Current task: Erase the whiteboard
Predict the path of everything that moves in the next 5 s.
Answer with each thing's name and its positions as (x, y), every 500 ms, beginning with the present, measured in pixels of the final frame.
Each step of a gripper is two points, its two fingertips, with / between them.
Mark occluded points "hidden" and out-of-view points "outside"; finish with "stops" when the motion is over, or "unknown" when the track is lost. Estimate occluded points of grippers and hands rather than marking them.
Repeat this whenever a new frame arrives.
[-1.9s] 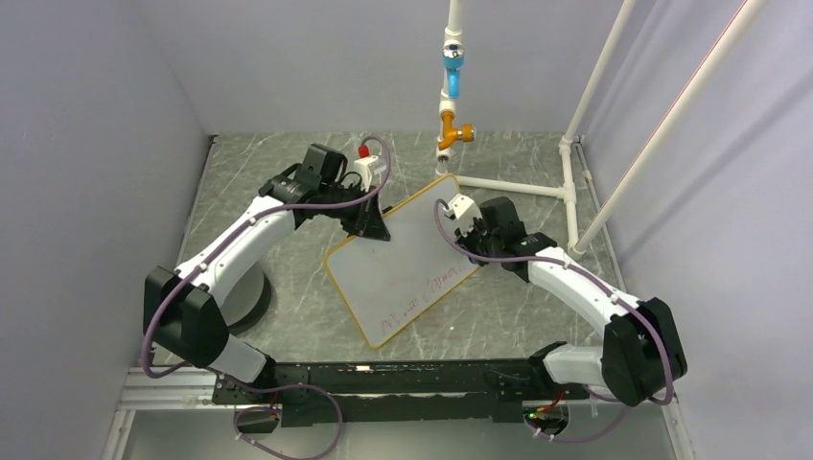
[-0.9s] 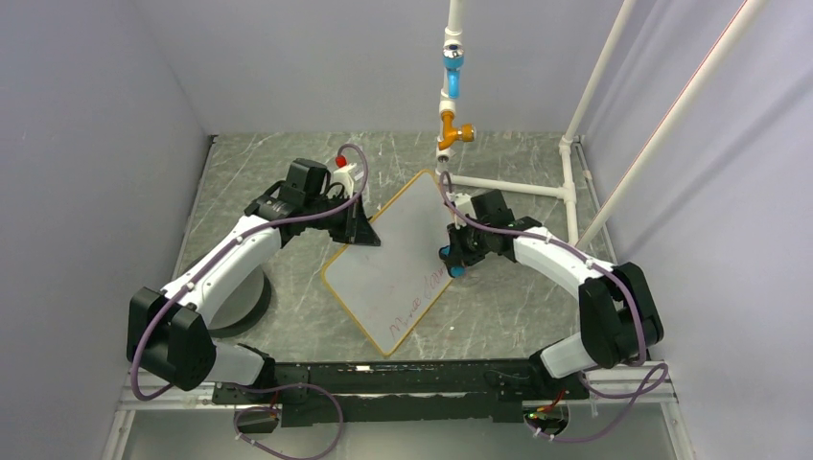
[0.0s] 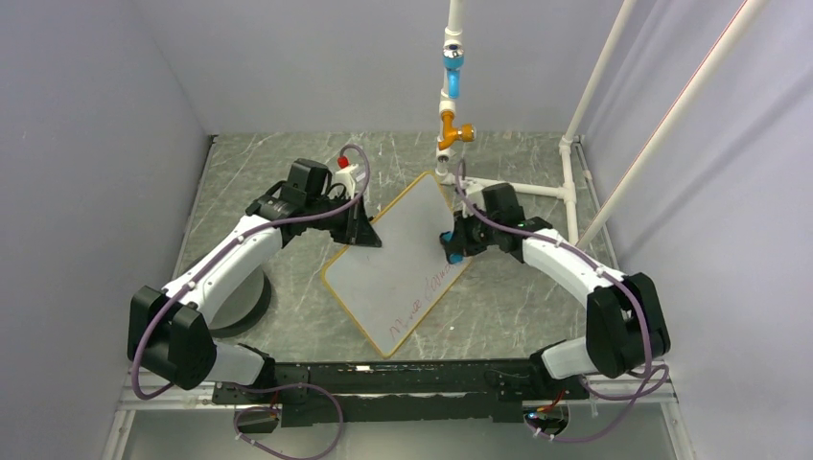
yellow-framed whiteboard: (401, 263) (403, 264) (404, 265) (406, 266) (409, 270) (412, 274) (413, 272) (414, 277) (413, 279) (413, 273) (413, 269)
small blue eraser: (451, 248) (456, 249) (462, 250) (464, 249) (454, 243) (449, 269) hidden (446, 233) (440, 237) (450, 241) (438, 257)
robot's right gripper: (449, 248)/(450, 248) (439, 268)/(441, 267) (461, 241)/(462, 241) (470, 250)/(471, 249) (449, 225)/(450, 223) (450, 270)/(450, 268) (386, 281)/(385, 279) (429, 245)/(429, 243) (451, 221)/(452, 220) (442, 255)/(442, 253) (450, 245)/(451, 244)

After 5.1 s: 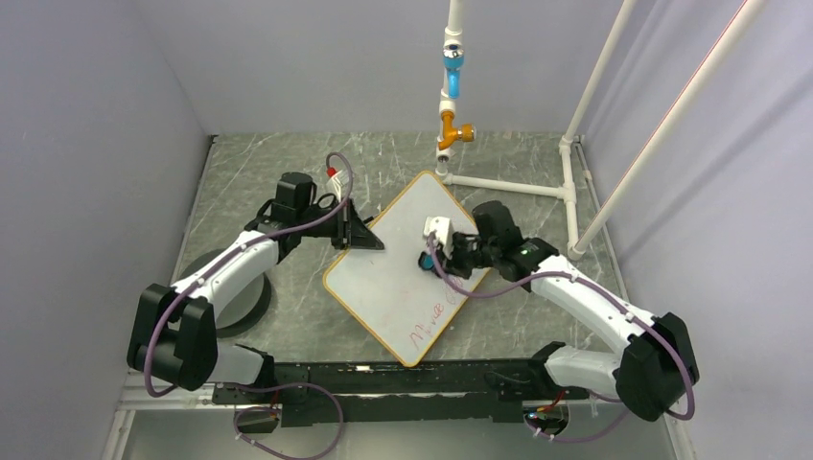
yellow-framed whiteboard: (413, 268) (388, 253) (369, 216) (382, 232) (384, 237) stops
small blue eraser: (431, 263) (409, 267) (407, 246) (384, 286) hidden hidden hidden hidden hidden hidden hidden
robot's left gripper: (382, 244)/(382, 244) (356, 231)/(357, 230) (339, 195)/(339, 195) (354, 211)/(354, 210) (356, 216)/(356, 216) stops
robot's right gripper: (432, 266)/(433, 264) (414, 269)/(413, 267) (410, 249)/(410, 247) (389, 288)/(389, 285) (394, 282)/(394, 280) (384, 311)/(383, 309) (398, 291)/(398, 289) (383, 310)/(382, 308) (388, 291)/(388, 289) (384, 323)/(383, 321) (398, 303)/(398, 301)

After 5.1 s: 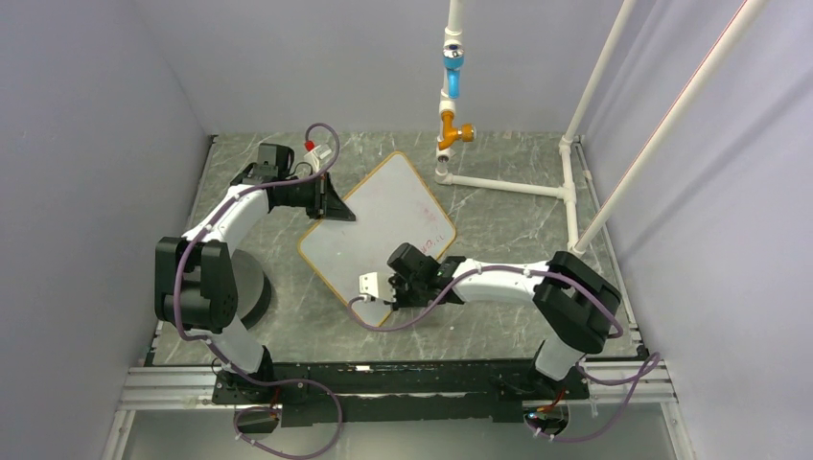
small blue eraser: hidden hidden hidden hidden hidden hidden hidden hidden (459, 227) (451, 233) (441, 241)
robot's right gripper: (405, 296)/(405, 294) (389, 319)/(389, 317) (402, 291)/(402, 289) (394, 307)/(394, 305) (417, 278)/(417, 277) (384, 300)/(384, 298) (387, 291)/(387, 289) (399, 255)/(399, 253) (439, 233)/(440, 231) (439, 233)/(440, 232) (442, 240)/(444, 238)

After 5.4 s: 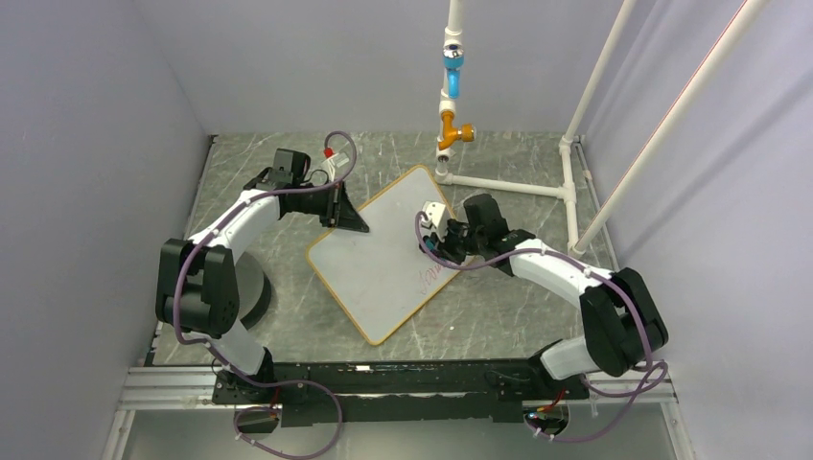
small blue eraser: (433, 247) (424, 268) (426, 269) hidden hidden hidden hidden hidden hidden hidden hidden
robot's right gripper: (432, 251)/(433, 249) (428, 267)/(428, 265) (418, 278)/(417, 276) (430, 247)/(431, 245) (419, 276)/(419, 274) (418, 305)/(418, 304) (428, 282)/(428, 280) (425, 292)/(425, 290) (419, 304)/(419, 302) (429, 287)/(429, 285) (435, 284)/(435, 283)

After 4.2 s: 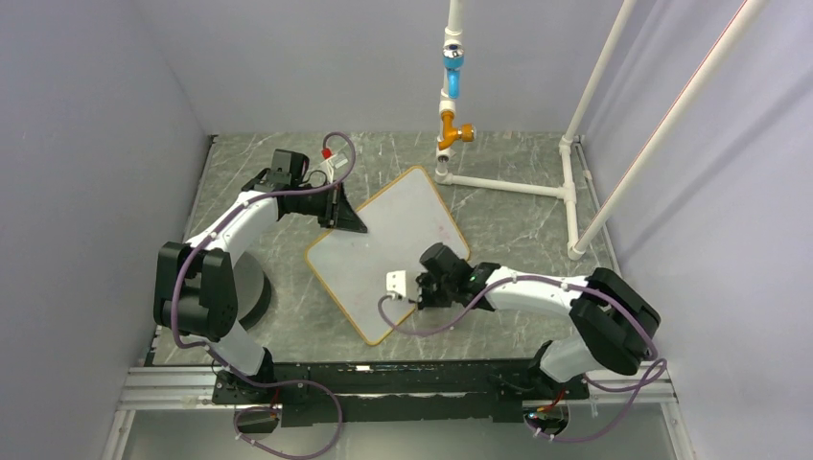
robot's right gripper: (426, 295)/(426, 293) (420, 303)/(420, 301) (435, 287)/(435, 285) (438, 286)/(438, 284) (421, 306)/(420, 304) (435, 290)/(435, 288) (439, 281)/(439, 280) (425, 296)/(425, 294) (424, 298)/(424, 296) (443, 265)/(443, 263) (438, 273)/(438, 271)

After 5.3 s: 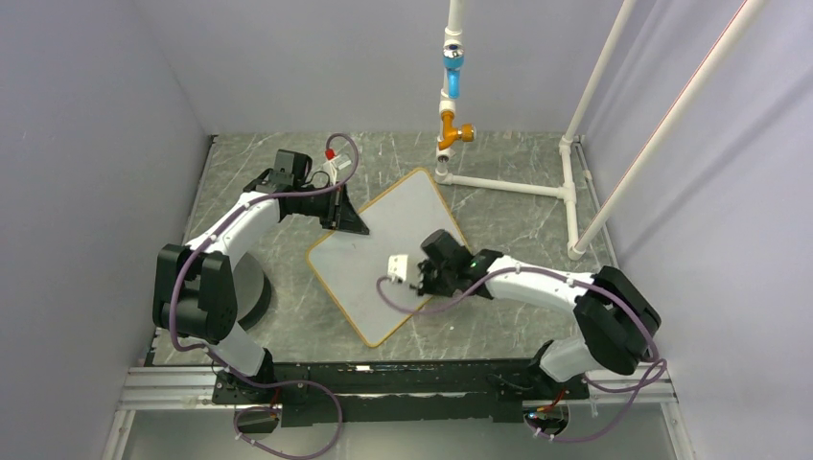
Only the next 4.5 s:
robot's right gripper: (430, 285)/(430, 283) (447, 276)/(447, 274) (439, 286)/(439, 285) (430, 286)/(430, 284) (439, 278)/(440, 276) (463, 264)/(464, 263) (450, 266)/(451, 265) (439, 277)/(440, 275) (452, 258)/(453, 256) (470, 253)/(471, 252)

